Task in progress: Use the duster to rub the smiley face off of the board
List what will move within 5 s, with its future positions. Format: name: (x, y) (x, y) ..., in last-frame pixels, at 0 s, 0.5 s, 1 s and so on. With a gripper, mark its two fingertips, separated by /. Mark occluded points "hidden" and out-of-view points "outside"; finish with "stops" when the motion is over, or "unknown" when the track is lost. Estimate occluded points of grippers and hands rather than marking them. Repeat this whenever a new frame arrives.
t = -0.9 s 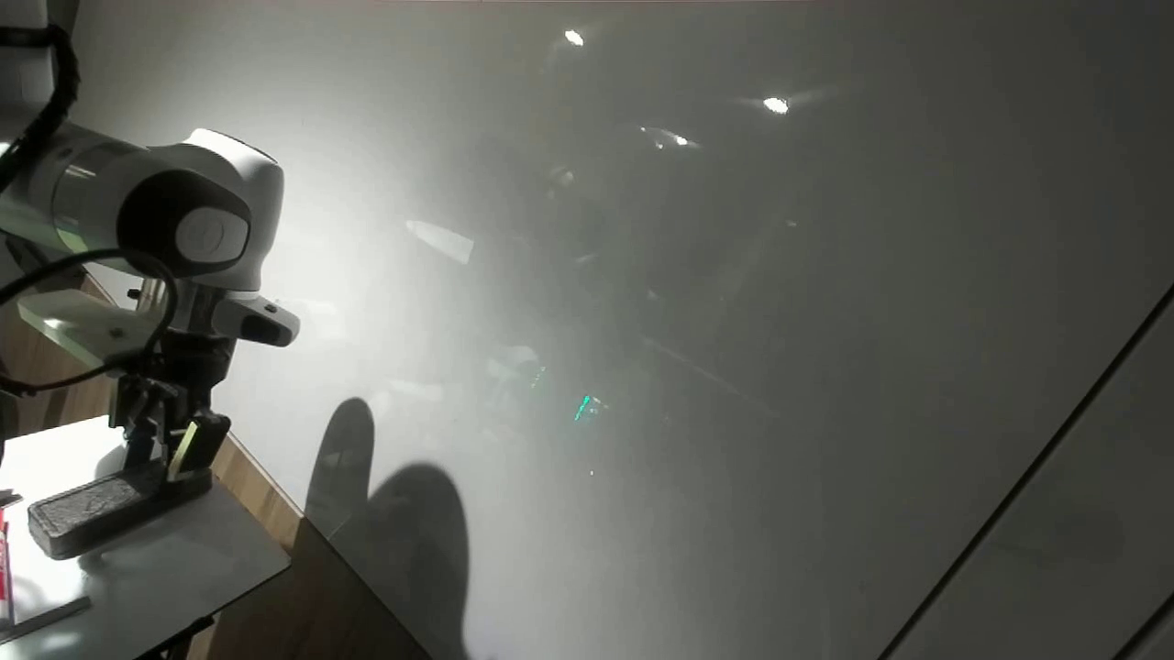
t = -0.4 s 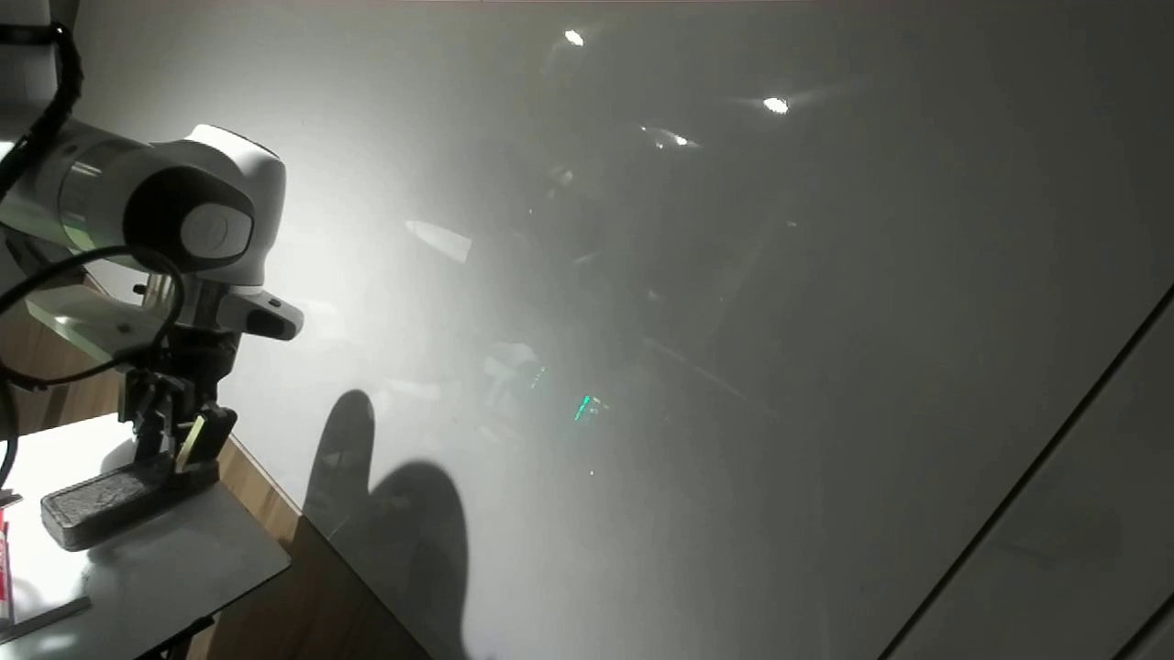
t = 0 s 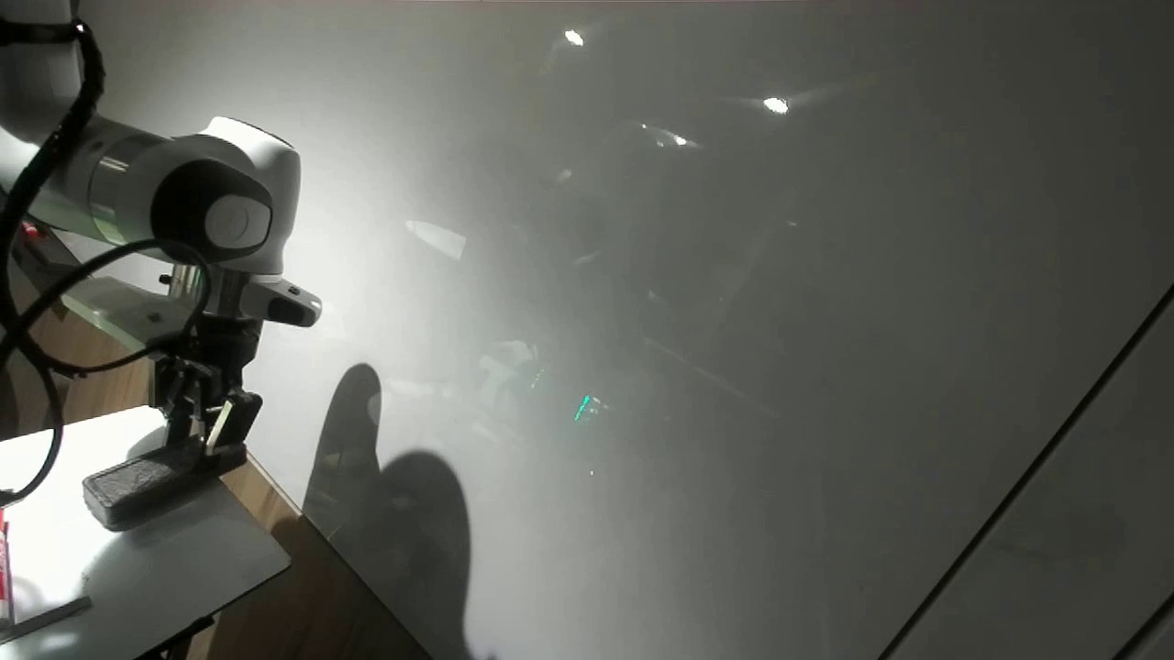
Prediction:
black board duster: (163, 482) (187, 475) (187, 475) (190, 484) (176, 491) (156, 488) (157, 470) (155, 468) stops
gripper: (204, 471)/(175, 452) (226, 467)/(199, 449) (236, 477)/(196, 450) (235, 483)/(207, 462) (220, 490)/(195, 468) (200, 483)/(174, 461) (204, 454)/(174, 434) (207, 456)/(175, 437) (214, 460)/(161, 428) (206, 449)/(155, 415) (225, 366)/(167, 332)

